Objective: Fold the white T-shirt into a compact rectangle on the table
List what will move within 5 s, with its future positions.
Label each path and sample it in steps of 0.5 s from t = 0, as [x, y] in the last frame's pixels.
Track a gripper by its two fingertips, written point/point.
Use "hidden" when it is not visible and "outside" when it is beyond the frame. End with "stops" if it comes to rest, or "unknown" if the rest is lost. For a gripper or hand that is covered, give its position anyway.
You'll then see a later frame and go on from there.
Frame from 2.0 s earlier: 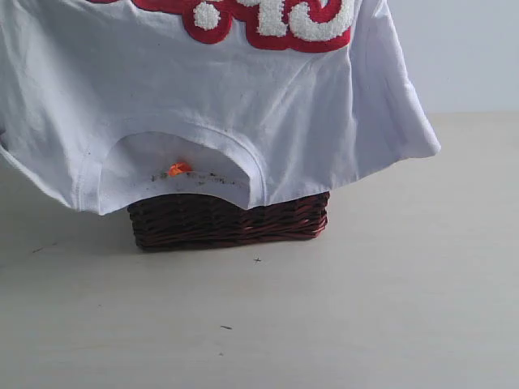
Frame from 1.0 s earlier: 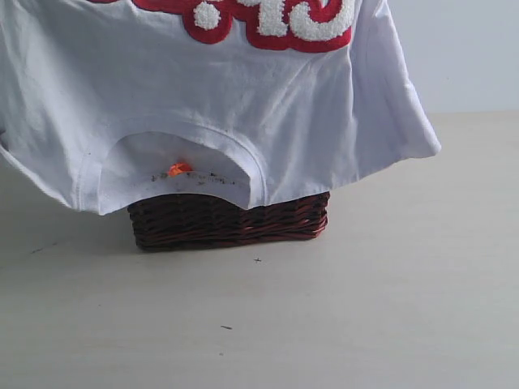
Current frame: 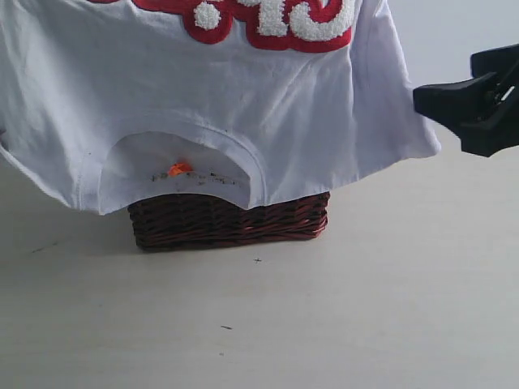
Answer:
white T-shirt with red lettering: [207, 89] [207, 89] [207, 89] [207, 89] [207, 89] [207, 89] [207, 88] [207, 83] [158, 49] [166, 36] [375, 71]
robot's right gripper: [413, 97]/[466, 64] [378, 134]/[424, 99] [400, 91]/[443, 37] [381, 210]/[387, 132] [408, 202]/[401, 141] [403, 112]/[463, 61] [349, 108]/[391, 79] [368, 57]/[370, 56] outside outside outside

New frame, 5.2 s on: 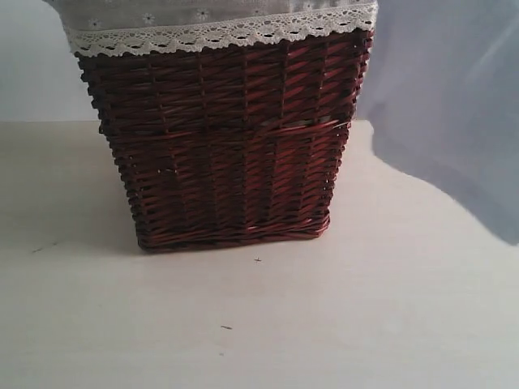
white T-shirt with red lettering: [458, 85] hidden hidden hidden [231, 134] [270, 170] [276, 208] [274, 233] [357, 296] [369, 320] [369, 320]
robot's right gripper: outside outside outside outside outside outside outside outside outside [477, 94]/[515, 80] outside

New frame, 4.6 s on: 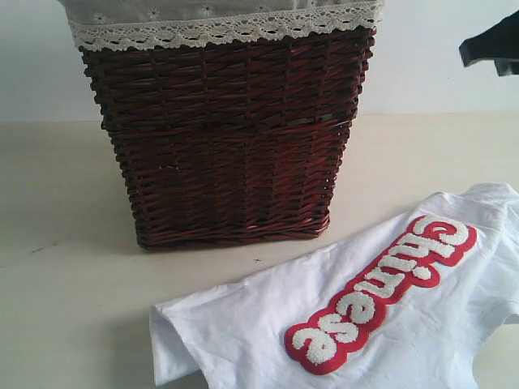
white T-shirt with red lettering: [369, 320] [369, 320] [369, 320] [369, 320] [370, 319] [371, 318] [372, 316] [378, 312] [385, 306] [380, 289] [365, 255]
robot's left gripper: outside outside outside [122, 282]/[142, 293] [134, 286]/[152, 305] [102, 284]/[125, 299] [134, 305]/[151, 325] [173, 298]/[190, 330] [244, 299]/[261, 345] [219, 305]/[227, 350] [197, 264]/[198, 266]
robot's right gripper: [495, 68]/outside outside outside [458, 49]/[494, 42] [300, 380]/[328, 342] outside/[221, 352] [245, 344]/[252, 334] [326, 257]/[328, 255] [393, 217]/[394, 215] [414, 176]/[415, 174] [474, 118]/[476, 115]

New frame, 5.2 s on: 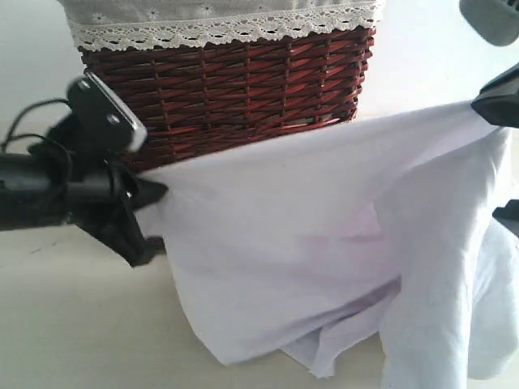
white T-shirt with red lettering: [357, 239] [306, 178] [311, 283] [289, 326] [289, 328] [303, 328] [316, 328] [324, 328] [314, 327] [279, 323] [246, 320]
robot's left gripper: [160, 189]/[161, 191] outside [128, 258]/[131, 265] [117, 207]/[158, 333] [139, 263]/outside outside outside [147, 335]/outside outside [68, 324]/[137, 355] [172, 316]/[228, 350]
robot's right gripper: [487, 104]/[489, 102] [489, 64]/[490, 62] [447, 263]/[446, 260] outside [468, 382]/[467, 378] [476, 300]/[476, 297] [477, 295]/[477, 292] [476, 305]/[476, 302] [475, 316]/[474, 303] [476, 298]/[490, 216] [460, 219]/[461, 218]

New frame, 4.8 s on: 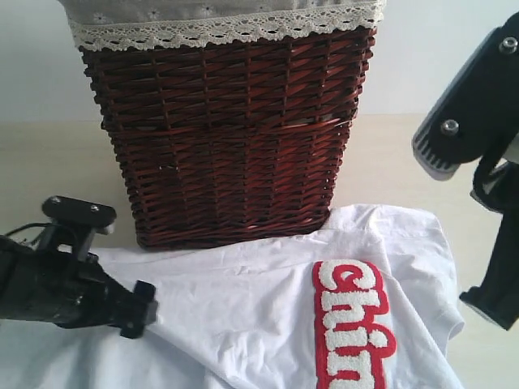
white T-shirt with red lettering: [247, 320] [244, 319] [242, 318] [239, 317] [239, 316] stops
robot's left gripper: [82, 291]/[154, 310] [156, 341]/[210, 384] [28, 285]/[109, 302] [173, 358]/outside outside [103, 297]/[166, 303] [119, 284]/[120, 284] outside outside outside outside
robot's right gripper: [481, 195]/[483, 191] [462, 252]/[462, 252] [443, 252]/[444, 252] [407, 271]/[408, 271] [418, 188]/[418, 187] [396, 157]/[396, 157] [400, 165]/[400, 164] [409, 212]/[409, 212] [402, 226]/[402, 226] [403, 227]/[403, 226] [442, 209]/[442, 209]

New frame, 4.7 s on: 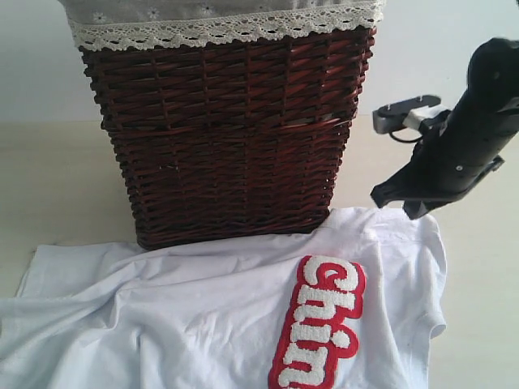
dark brown wicker basket: [228, 113] [228, 113] [228, 113] [228, 113] [228, 113] [228, 113] [229, 106] [229, 91] [225, 83] stops
robot's left gripper: outside outside outside outside outside [281, 197]/[281, 197] [250, 167]/[250, 167] [261, 154]/[262, 154] [245, 145]/[245, 145] [333, 258]/[333, 259] outside
robot's right gripper: [410, 212]/[410, 212] [428, 217]/[428, 217] [412, 233]/[412, 233] [403, 219]/[404, 219] [409, 149]/[409, 149] [428, 80]/[429, 80] [439, 37]/[439, 37] [438, 38]/[438, 38] [435, 45]/[435, 45] [423, 192]/[423, 192] [406, 226]/[407, 226]

